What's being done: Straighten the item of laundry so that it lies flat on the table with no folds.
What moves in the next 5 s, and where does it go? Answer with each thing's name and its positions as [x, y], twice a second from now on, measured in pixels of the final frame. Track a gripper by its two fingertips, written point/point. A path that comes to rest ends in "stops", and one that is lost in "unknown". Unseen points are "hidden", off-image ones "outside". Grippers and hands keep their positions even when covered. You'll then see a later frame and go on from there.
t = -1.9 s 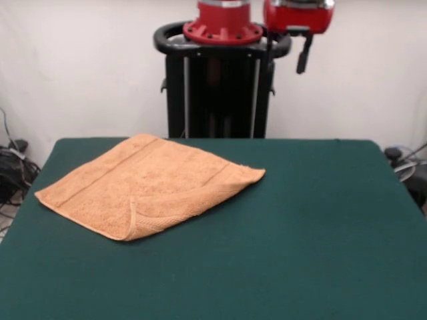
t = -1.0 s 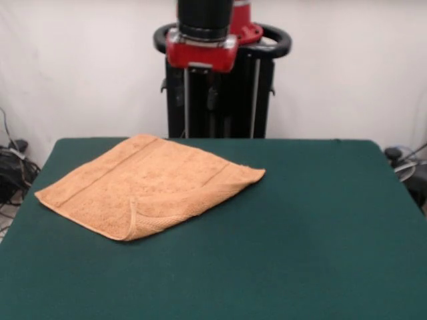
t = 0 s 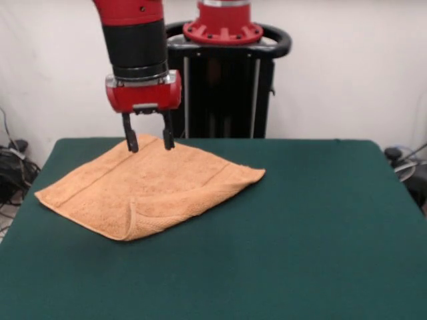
robot gripper: [134, 152]/[169, 149] [135, 175]/[173, 169] [124, 199]/[163, 192] [122, 221]/[160, 214] [127, 228]/[164, 221] [127, 220]/[161, 214] [114, 214]/[147, 209] [108, 211]/[141, 207] [112, 212]/[143, 207] [113, 211]/[144, 207] [115, 209]/[145, 205]

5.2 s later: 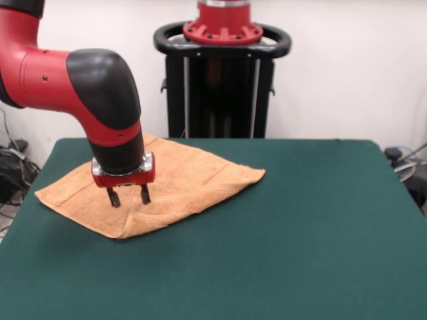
orange towel: [145, 186] [145, 186] [145, 186] [146, 186] [151, 188] [155, 191] [158, 192] [159, 193] [159, 195] [160, 198] [160, 199]
robot gripper: [117, 207]/[147, 204] [118, 207]/[148, 205] [120, 207]/[149, 205] [121, 208]/[151, 206] [137, 210]/[167, 208] [156, 213]/[187, 210] [173, 212]/[205, 211] [176, 217]/[208, 216] [182, 237]/[214, 234] [193, 254]/[226, 247] [203, 256]/[236, 247]

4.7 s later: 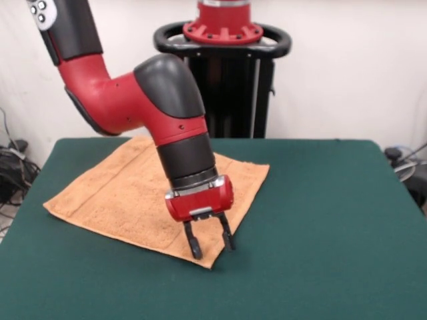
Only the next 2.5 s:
robot gripper: [198, 259]/[232, 251] [206, 253]/[240, 245] [208, 239]/[243, 232] [199, 214]/[234, 209] [185, 181]/[218, 179] [180, 167]/[213, 165]

